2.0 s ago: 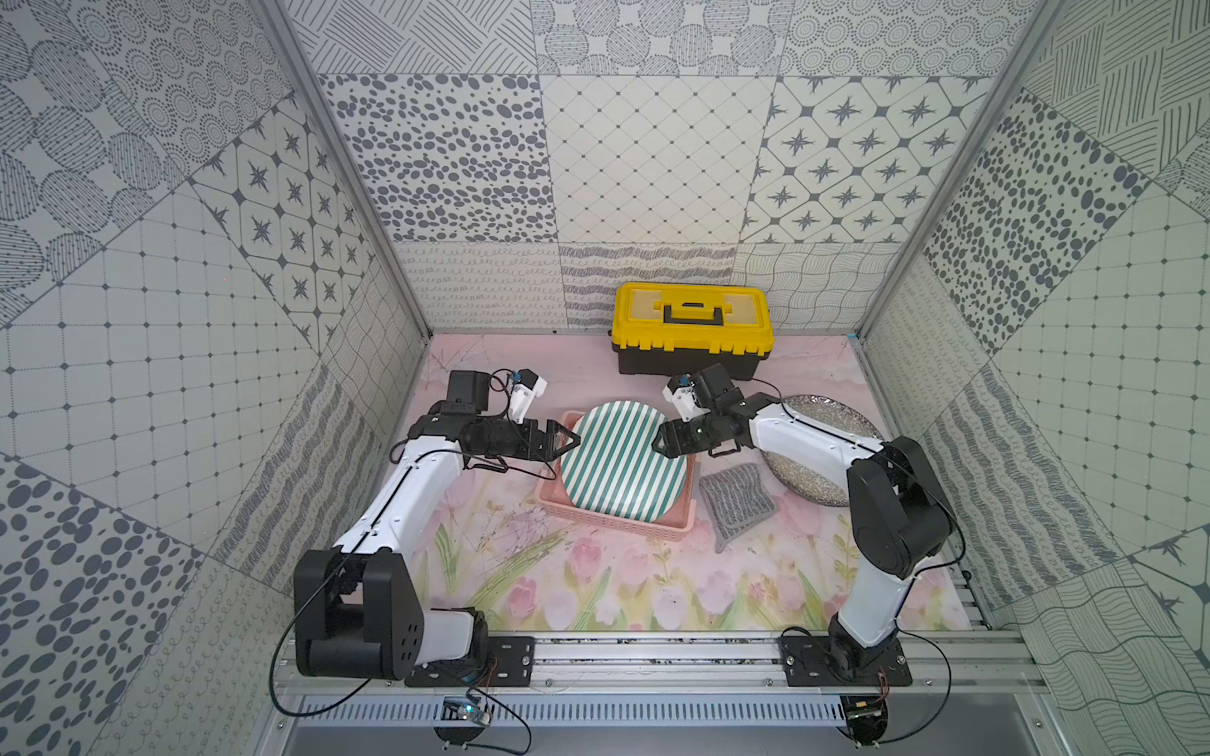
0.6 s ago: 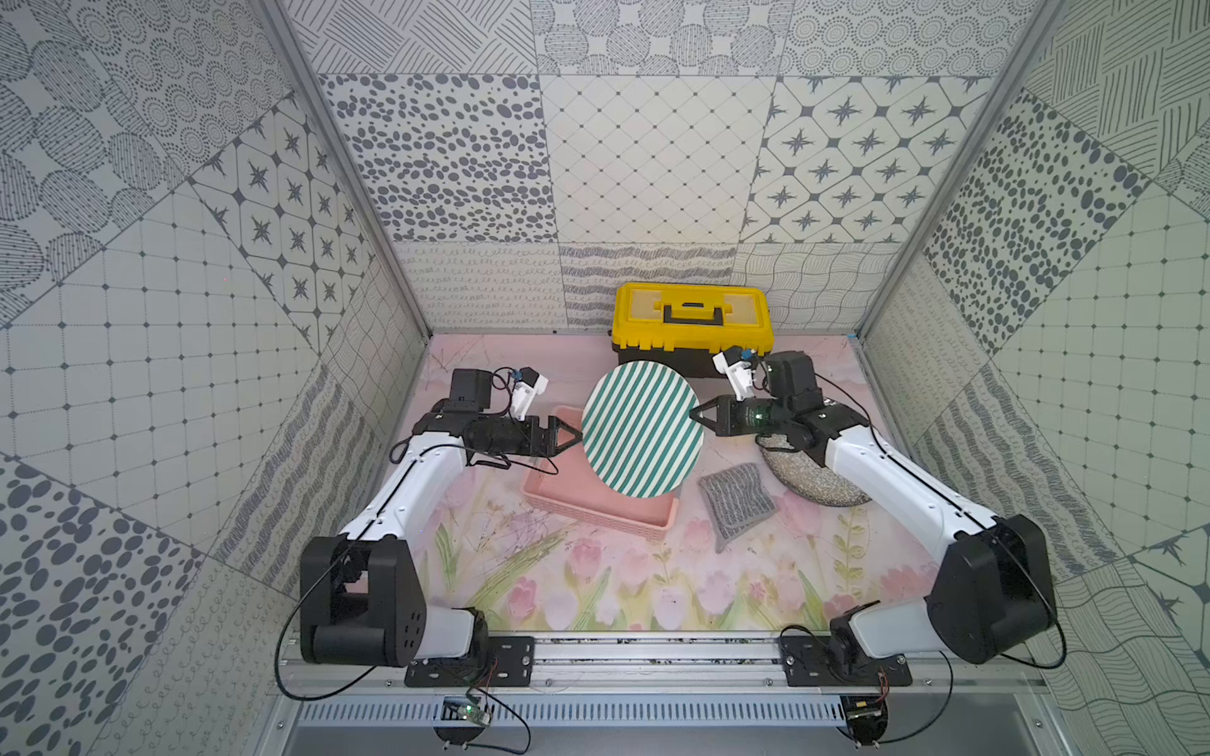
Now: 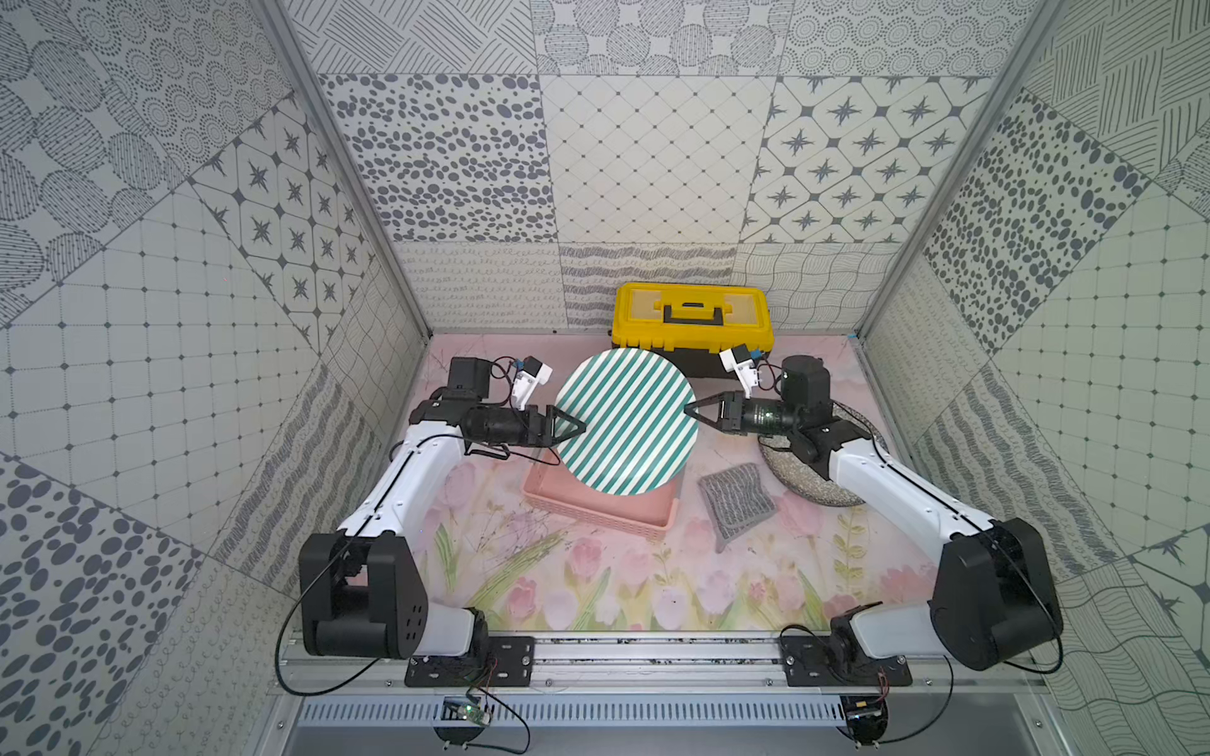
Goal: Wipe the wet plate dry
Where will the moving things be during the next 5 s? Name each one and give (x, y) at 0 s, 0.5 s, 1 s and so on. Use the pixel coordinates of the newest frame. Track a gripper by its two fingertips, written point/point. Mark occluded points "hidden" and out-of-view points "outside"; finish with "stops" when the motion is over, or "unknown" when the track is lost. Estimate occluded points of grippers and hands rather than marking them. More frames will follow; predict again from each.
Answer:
grey cloth: (735, 503) (735, 503) (735, 503) (736, 502) (737, 501) (690, 434) (649, 382) (633, 395) (618, 408) (603, 420) (594, 430)
robot's left gripper: (563, 426)/(582, 427) (577, 427)/(579, 426) (577, 425)/(577, 425) (577, 426)/(577, 426) (577, 428)/(577, 428) (579, 428)/(580, 428) (580, 433)/(582, 434) (583, 442)/(584, 442) (583, 432)/(584, 433) (582, 425)/(583, 425) (583, 414)/(584, 414)
robot's right gripper: (685, 410)/(685, 410) (683, 408)/(683, 409) (705, 436)/(727, 443) (726, 493)/(755, 500) (737, 488)/(739, 488) (723, 409)/(725, 409) (638, 376)/(640, 376) (581, 403)/(583, 402) (675, 396)/(677, 396) (595, 422)/(597, 421) (675, 412)/(677, 411)

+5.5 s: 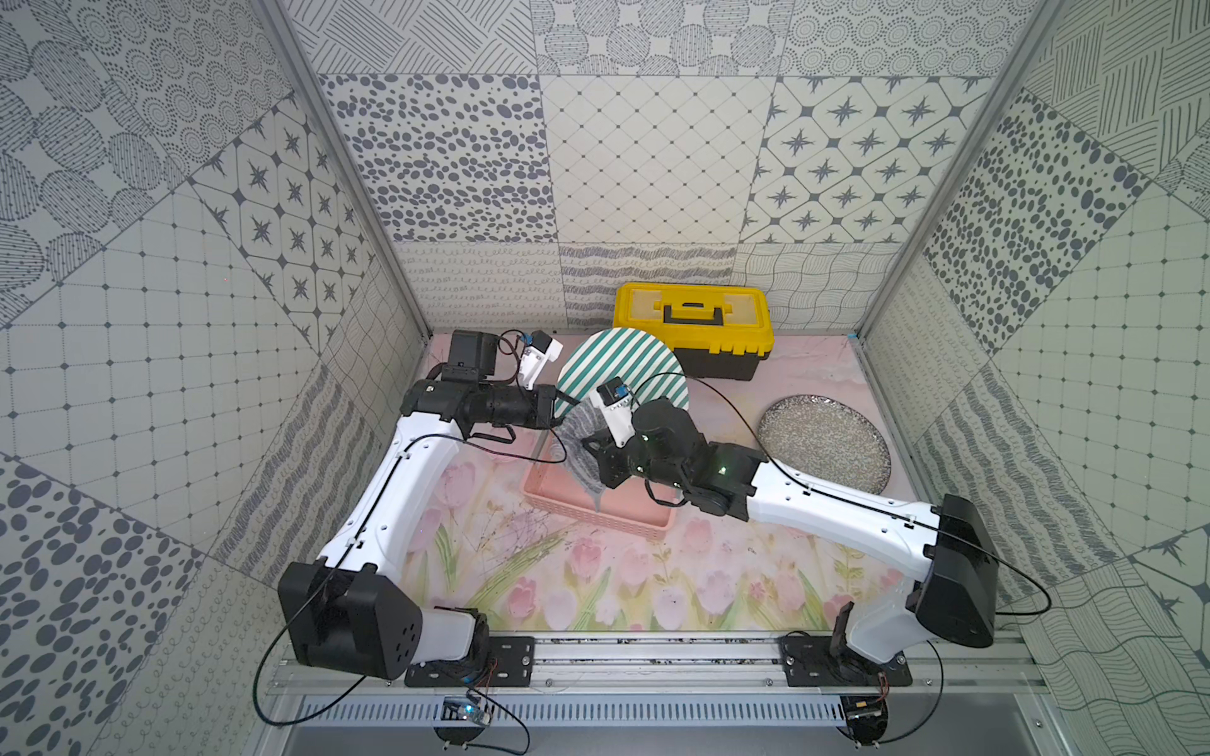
green and white striped plate: (620, 403) (622, 393) (625, 397) (635, 428) (641, 459) (638, 464) (636, 465) (632, 457) (628, 447) (623, 431) (618, 409)
grey cloth: (584, 440) (605, 445) (693, 412) (710, 363) (641, 344) (607, 365) (631, 369) (657, 383) (685, 399) (700, 418) (694, 440)
robot's left gripper: (582, 407)/(584, 407) (584, 396)/(585, 397) (583, 396)/(584, 396) (593, 429)/(595, 430) (603, 451)/(604, 452) (602, 453)/(603, 455) (601, 446)/(603, 448) (601, 446)/(602, 448) (598, 430)/(599, 432) (586, 402)/(588, 403) (579, 386)/(581, 386)
robot's right gripper: (581, 442)/(584, 441) (600, 445)/(602, 444) (702, 413)/(704, 413) (733, 344)/(735, 344) (618, 365)/(619, 365) (601, 391)/(603, 390) (629, 389)/(631, 388) (667, 402)/(669, 401) (690, 413)/(692, 412) (693, 420)/(695, 420) (688, 431)/(689, 431)

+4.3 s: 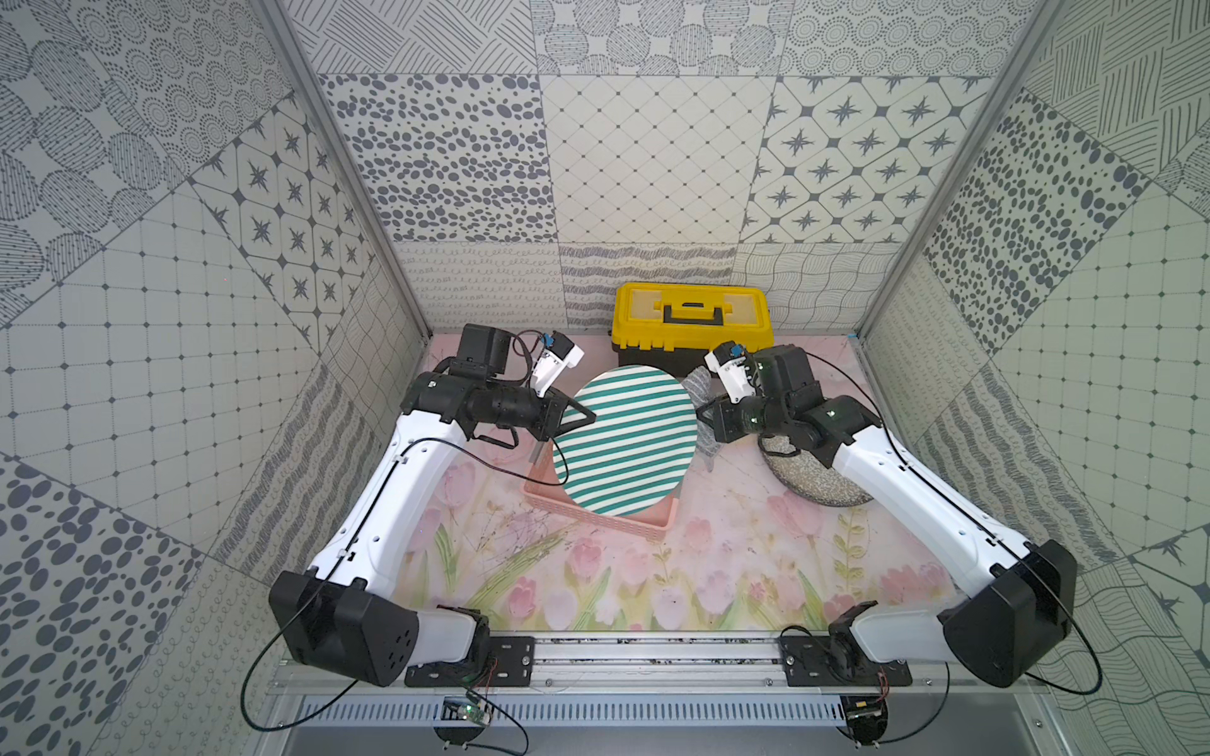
green and white striped plate: (626, 440) (619, 417) (618, 401) (614, 389) (616, 386) (616, 378) (619, 376) (619, 384) (618, 388) stops
grey cloth: (701, 408) (697, 432) (688, 452) (667, 471) (630, 486) (577, 463) (547, 430) (583, 416) (680, 457) (715, 499) (713, 503)
robot's left gripper: (591, 413)/(593, 414) (581, 390)/(582, 390) (578, 380)/(579, 380) (574, 372)/(576, 372) (574, 370)/(576, 369) (574, 368)/(575, 367) (575, 368)/(576, 367) (576, 371)/(577, 371) stops
robot's right gripper: (695, 415)/(697, 415) (690, 428)/(692, 427) (684, 437)/(685, 436) (664, 452)/(666, 451) (633, 468)/(634, 467) (585, 453)/(587, 451) (551, 415)/(553, 414) (574, 421)/(577, 420) (721, 440)/(723, 440) (710, 498)/(736, 501) (705, 438)/(730, 441)

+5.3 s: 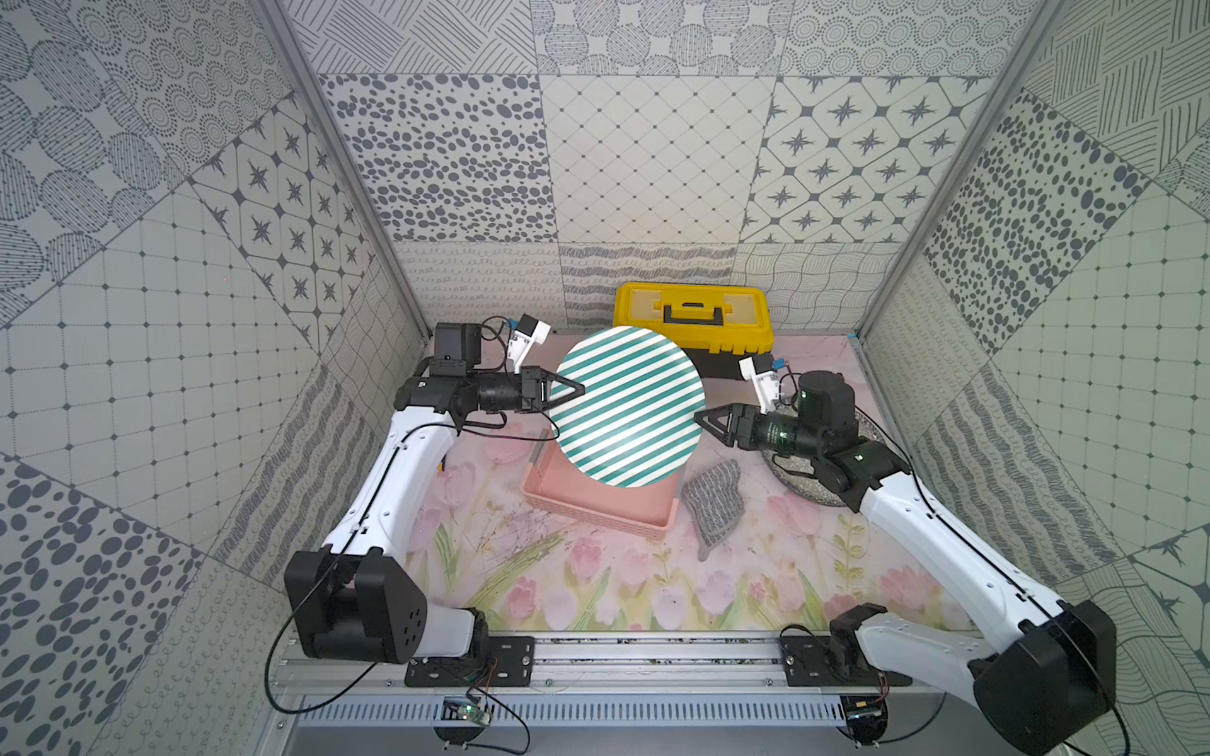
green and white striped plate: (628, 406) (637, 408) (754, 387) (797, 417) (831, 441) (828, 446) stops
robot's left gripper: (582, 389)/(583, 389) (589, 393)/(590, 393) (579, 390)/(599, 394) (572, 388)/(596, 392) (570, 390)/(596, 393) (570, 390)/(596, 393) (560, 388)/(591, 392) (537, 397)/(571, 402) (518, 435)/(523, 436) (518, 471)/(527, 474) (505, 457)/(544, 470)
robot's right gripper: (694, 418)/(707, 419) (691, 402)/(692, 402) (796, 398)/(796, 399) (856, 457)/(856, 460) (863, 459)/(863, 463) (847, 473)/(851, 499) (850, 471)/(861, 512) (864, 458)/(885, 503) (794, 424)/(833, 448) (781, 408)/(819, 428) (778, 396)/(817, 413)

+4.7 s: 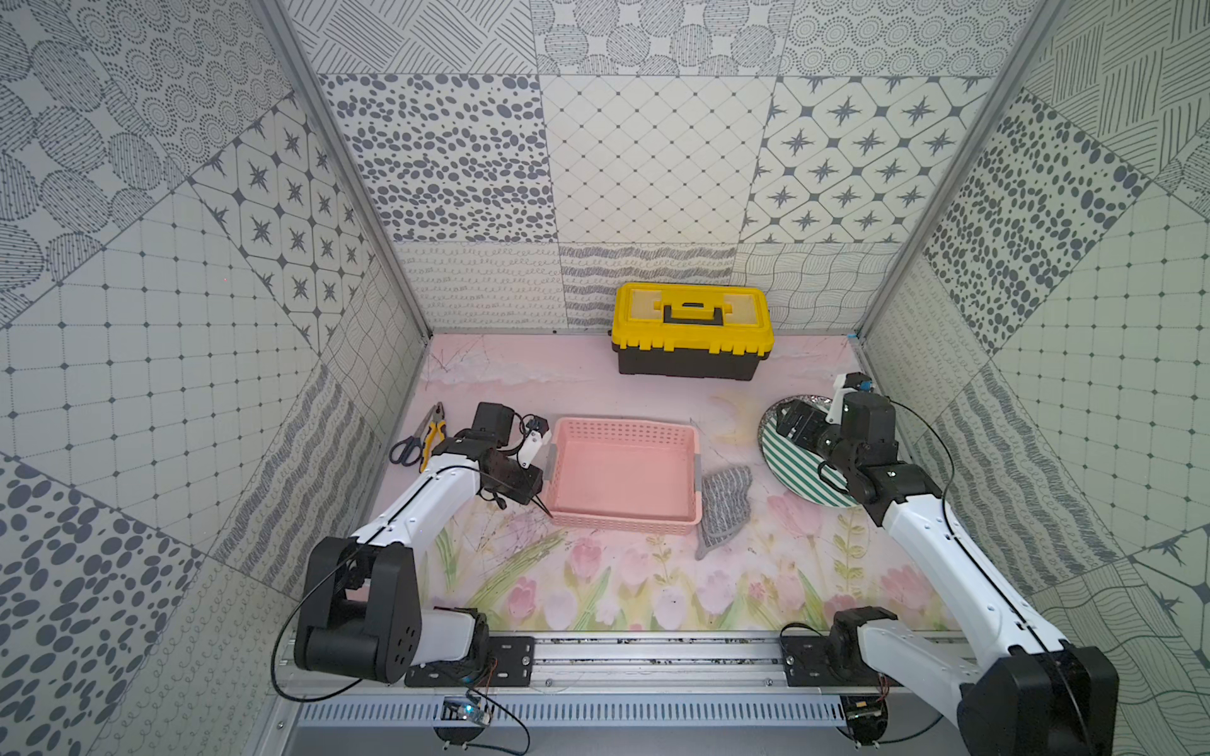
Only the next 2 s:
robot's left gripper: (525, 479)/(538, 485) (496, 449)/(537, 458) (501, 458)/(541, 461) (503, 444)/(544, 448) (501, 441)/(542, 443)
robot's right gripper: (779, 407)/(818, 426) (783, 390)/(823, 406) (787, 410)/(832, 417) (781, 429)/(825, 433) (774, 432)/(816, 434)

